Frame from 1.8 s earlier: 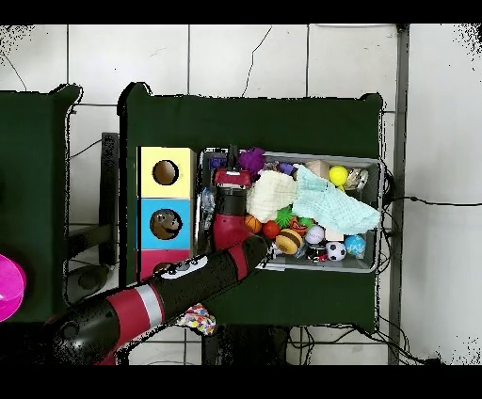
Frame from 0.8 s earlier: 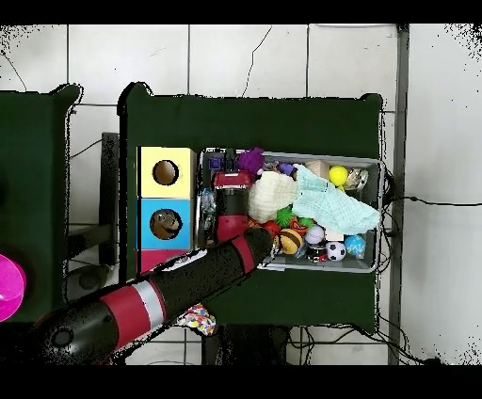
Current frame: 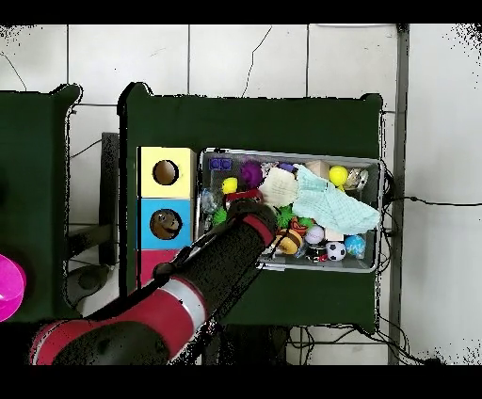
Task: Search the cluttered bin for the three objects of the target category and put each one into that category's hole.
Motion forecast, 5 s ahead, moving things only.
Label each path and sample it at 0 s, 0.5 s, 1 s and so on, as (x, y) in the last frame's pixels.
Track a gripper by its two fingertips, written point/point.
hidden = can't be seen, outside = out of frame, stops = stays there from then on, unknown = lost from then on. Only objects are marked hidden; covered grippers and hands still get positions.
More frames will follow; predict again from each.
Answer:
yellow ball: (230, 186) (228, 180) (229, 182) (229, 183) (224, 182) stops
cream cloth: (279, 187) (282, 185) (280, 185) (279, 186) (274, 189) (270, 191) stops
gripper: (244, 178)/(244, 178) (250, 167)/(250, 167) (238, 172)/(238, 172) (248, 182)/(248, 182) (236, 187)/(236, 187) (238, 208)/(238, 208) (232, 218)/(232, 218) (224, 217)/(225, 217) (208, 215)/(222, 218) (204, 216)/(218, 218) (200, 211)/(214, 215)

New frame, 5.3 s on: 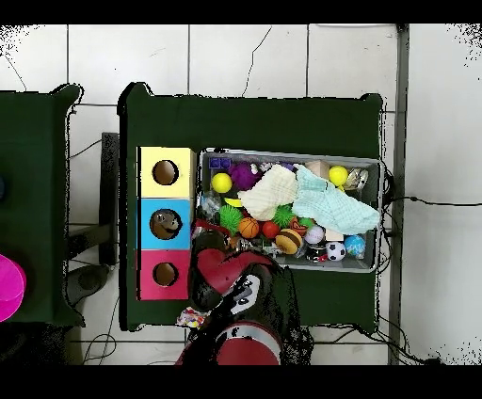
yellow ball: (221, 182) (223, 181) (225, 178) (225, 177) (229, 173) (236, 166) (233, 161) (230, 160) (229, 161) (229, 165) (228, 171)
purple spiky ball: (243, 175) (244, 175) (245, 174) (245, 173) (248, 170) (254, 166) (252, 163) (250, 163) stops
purple toy brick: (220, 163) (221, 163) (222, 161) (221, 161) (221, 160) (222, 157) (219, 154) stops
cream cloth: (270, 192) (270, 192) (270, 192) (270, 192) (273, 190) (280, 185) (281, 183) (282, 183) (280, 184) (278, 185) (276, 186)
gripper: (204, 208)/(217, 213) (207, 203)/(220, 208) (212, 198)/(224, 203) (213, 188)/(225, 192) (214, 184)/(227, 186) (227, 161)/(238, 165) (220, 161)/(232, 165) (220, 162)/(231, 164) (221, 163)/(231, 164) (220, 172)/(230, 172) (218, 177)/(218, 177)

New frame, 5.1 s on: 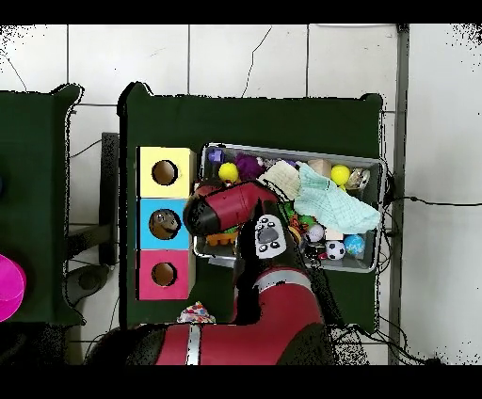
gripper: (216, 177)/(216, 177) (211, 173)/(211, 173) (214, 169)/(214, 169) (245, 175)/(259, 178) (233, 185)/(246, 188) (212, 193)/(226, 196) (215, 191)/(228, 193) (217, 183)/(230, 184) (218, 181)/(231, 182) (222, 181)/(235, 181) (228, 170)/(240, 169)

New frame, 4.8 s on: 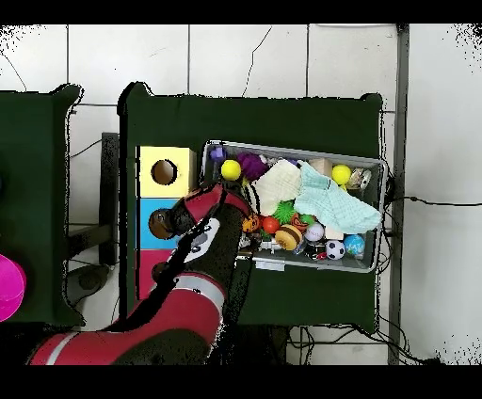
yellow ball: (230, 170) (238, 157) (237, 158) (237, 157) (239, 153) (244, 151) (252, 143) (258, 108) (252, 91) stops
cream cloth: (276, 185) (279, 184) (276, 184) (276, 184) (278, 184) (280, 184) (282, 183) (279, 183) (282, 183) (284, 181) (285, 181)
small orange basketball: (251, 222) (252, 220) (252, 219) (251, 219) (255, 219) (263, 221) (264, 220) (259, 218) (258, 218) (261, 218) hidden
gripper: (225, 178)/(237, 178) (232, 161)/(244, 161) (232, 161)/(244, 160) (228, 158)/(240, 157) (229, 159)/(242, 159) (235, 159)/(249, 158) (238, 154)/(253, 154) (232, 148)/(248, 149) (241, 144)/(255, 145) (244, 146)/(258, 147) (245, 149)/(259, 151)

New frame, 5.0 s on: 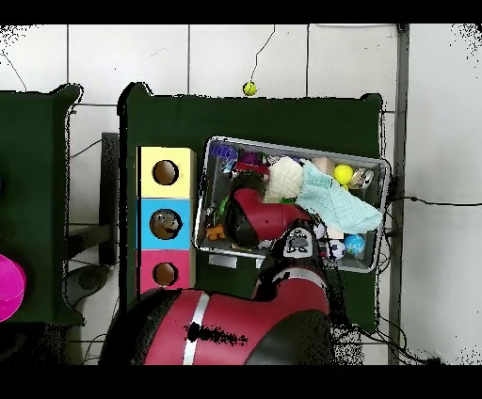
yellow ball: (249, 88) (245, 95) (241, 98) hidden hidden hidden hidden hidden hidden hidden hidden
purple toy brick: (224, 151) (221, 151) (221, 155) (219, 161) (218, 163) (217, 164) (217, 164) (218, 165) (218, 169) stops
cream cloth: (285, 181) (283, 181) (276, 183) (276, 183) (276, 183) (276, 183) (276, 183) (276, 183) (280, 183) stops
gripper: (246, 150)/(260, 152) (241, 145)/(255, 148) (221, 144)/(235, 145) (214, 155)/(228, 157) (214, 155)/(229, 157) (212, 158)/(227, 159) (207, 154)/(222, 155) (213, 149)/(228, 150) (238, 146)/(253, 149) (272, 142)/(285, 151) (270, 137)/(284, 137)

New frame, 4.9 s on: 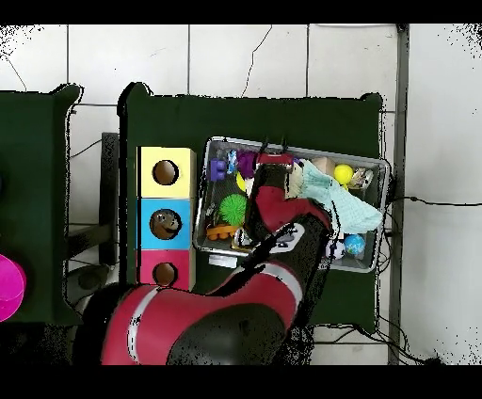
cream cloth: (283, 181) (281, 180) (276, 175) (274, 174) (273, 173) (273, 173) (273, 172) (272, 172) stops
gripper: (272, 133)/(287, 132) (265, 122)/(279, 121) (243, 106)/(257, 101) (235, 97)/(248, 92) (235, 96)/(249, 92) (231, 97)/(245, 92) (218, 102)/(232, 95) (215, 103)/(228, 97) (211, 104)/(224, 97) (208, 106)/(221, 98) (207, 106)/(220, 98)

